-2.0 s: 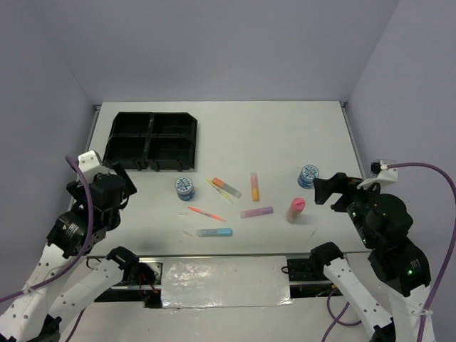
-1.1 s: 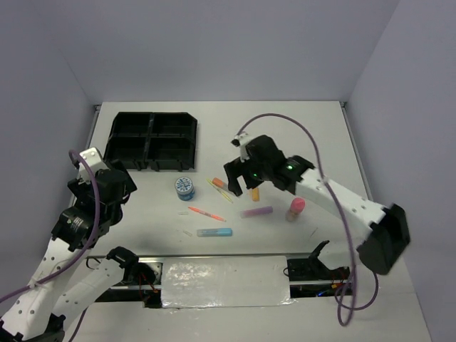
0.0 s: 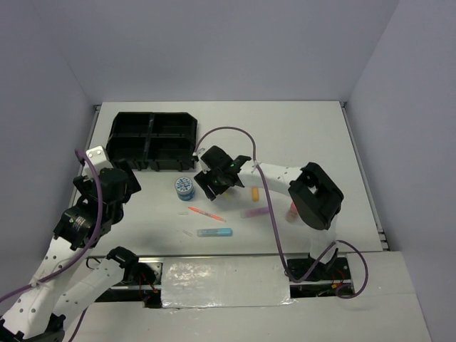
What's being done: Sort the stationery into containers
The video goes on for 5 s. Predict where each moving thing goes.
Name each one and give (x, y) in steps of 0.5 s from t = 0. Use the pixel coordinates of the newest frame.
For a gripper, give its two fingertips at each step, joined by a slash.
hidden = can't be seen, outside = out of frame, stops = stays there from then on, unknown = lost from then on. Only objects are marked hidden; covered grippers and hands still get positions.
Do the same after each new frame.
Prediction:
thin yellow highlighter pen: hidden (216, 192) (216, 192) (216, 191) (232, 167) (244, 169) (253, 179) (255, 180) (256, 182) stops
robot's left gripper: (101, 186)/(130, 175) (101, 186)/(130, 175) (101, 186)/(130, 175) (101, 186)/(130, 175) (128, 205)/(148, 186) (159, 219)/(174, 197) (169, 217)/(181, 198) (176, 218)/(186, 201) (176, 219)/(183, 206) (176, 218)/(181, 211) (179, 214)/(180, 212)
robot's right gripper: (208, 196)/(220, 186) (209, 198)/(221, 189) (214, 193)/(219, 189) (216, 191)/(216, 191) (230, 157)/(230, 157) (251, 177)/(251, 177) (254, 181)/(254, 181) (256, 182)/(256, 182) stops

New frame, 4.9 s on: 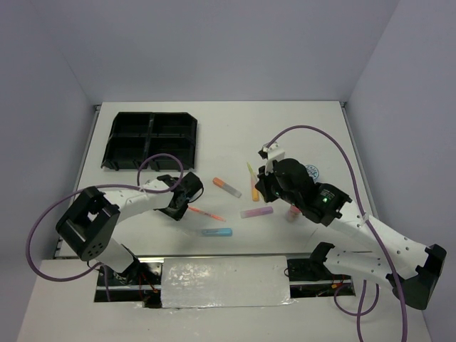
thin yellow highlighter pen: (256, 183) (252, 185) (238, 192) (233, 199) (245, 188) (255, 185) (255, 185) (254, 185) stops
clear pen cap: (183, 213) hidden hidden hidden hidden (172, 246) (174, 247) hidden hidden hidden hidden
robot's left gripper: (178, 215)/(179, 213) (177, 210)/(178, 209) (178, 176)/(179, 175) (172, 165)/(173, 165) (159, 216)/(160, 215) (165, 218)/(165, 218) (154, 222)/(175, 207) (164, 238)/(185, 229) (162, 247)/(179, 239) (164, 247)/(176, 242) (169, 245)/(175, 242)
robot's right gripper: (257, 184)/(257, 184) (254, 187)/(254, 187) (233, 201)/(233, 200) (229, 200)/(229, 200) (251, 183)/(251, 183) (256, 185)/(256, 185) (255, 186)/(256, 186) (254, 187)/(254, 187) (254, 187)/(254, 187) (252, 190)/(252, 190) (251, 190)/(252, 190)

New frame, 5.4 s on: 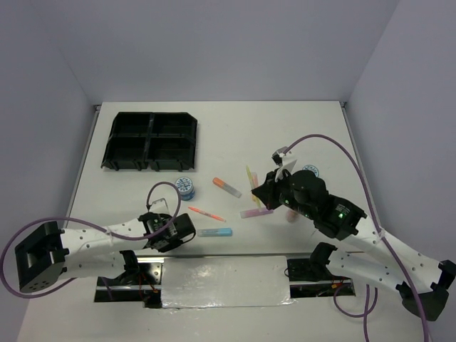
thin yellow highlighter pen: (254, 187) (256, 186) (247, 199) (258, 190) (280, 175) (298, 173) (301, 174) (299, 176) stops
robot's left gripper: (169, 245)/(175, 243) (174, 246)/(177, 245) (187, 241)/(190, 241) (199, 209)/(201, 210) (200, 190)/(203, 190) (227, 164)/(229, 164) (233, 164)/(235, 165) (232, 164)/(233, 166) (227, 159)/(238, 171) (223, 150)/(245, 149) (227, 170)/(237, 154)
robot's right gripper: (254, 189)/(254, 189) (256, 188)/(256, 188) (252, 196)/(252, 196) (254, 191)/(254, 191) (280, 173)/(280, 173) (296, 173)/(296, 173) (298, 176)/(298, 176) (297, 177)/(297, 177) stops

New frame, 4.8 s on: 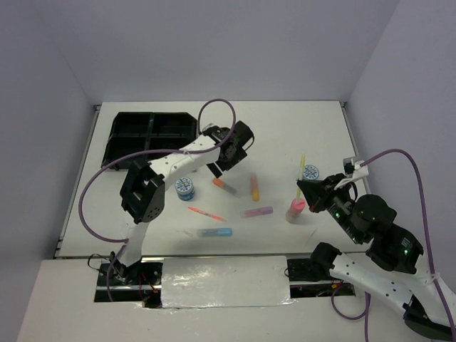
thin yellow highlighter pen: (301, 178) (301, 179) (301, 180) (302, 183) (306, 184) (310, 185) (312, 186) (306, 186) (301, 186) (293, 186) (291, 186)
robot's left gripper: (220, 173)/(237, 159) (223, 166)/(230, 149) (228, 173)/(234, 157) (229, 175)/(235, 159) (231, 171)/(235, 162) (234, 167)/(236, 160) (234, 163)/(235, 160) (226, 165)/(228, 163) (224, 146)/(227, 146) (162, 206)/(165, 205) (173, 182)/(176, 181)
robot's right gripper: (298, 179)/(298, 179) (299, 180)/(299, 180) (298, 181)/(298, 181) (300, 184)/(300, 184) (305, 184)/(305, 184) (308, 185)/(308, 185) (310, 185)/(310, 185) (311, 186)/(311, 186) (298, 187)/(298, 187) (289, 186)/(289, 186) (285, 186)/(285, 186)

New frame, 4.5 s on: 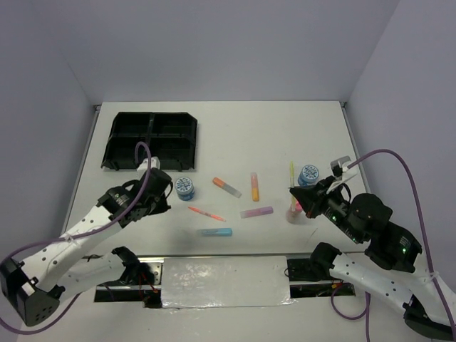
thin yellow highlighter pen: (293, 186) (291, 186) (289, 186) (291, 186) (292, 187) (290, 187) (287, 188) (283, 189) (253, 192) (225, 195) (215, 193)
robot's left gripper: (163, 204)/(166, 203) (171, 186)/(174, 185) (184, 180)/(187, 179) (182, 184)/(185, 184) (182, 184)/(185, 183) (181, 183)/(185, 182) (181, 182)/(185, 182) (182, 183)/(185, 182) (193, 154)/(195, 153) (198, 147)/(199, 147) (201, 148)/(201, 148)
robot's right gripper: (290, 186)/(290, 186) (285, 186)/(285, 186) (287, 186)/(287, 186) (286, 186)/(286, 186) (290, 186)/(290, 186) (292, 187)/(292, 187) (292, 187)/(292, 187) (291, 188)/(291, 188) (250, 193)/(250, 193) (220, 198)/(220, 198) (212, 198)/(212, 198)

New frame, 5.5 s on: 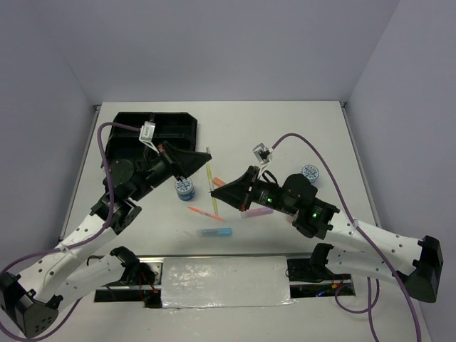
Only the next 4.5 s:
thin yellow highlighter pen: (212, 190) (213, 189) (212, 188) (211, 187) (212, 185) (212, 185) (211, 185) (212, 183) (211, 182) (215, 180)
robot's right gripper: (212, 191)/(212, 191) (212, 190)/(213, 190) (211, 190)/(211, 190) (211, 189)/(211, 189) (212, 186)/(213, 186) (212, 186)/(212, 186) (211, 187)/(211, 187) (212, 185)/(212, 185) (211, 183)/(211, 183) (215, 178)/(216, 178)

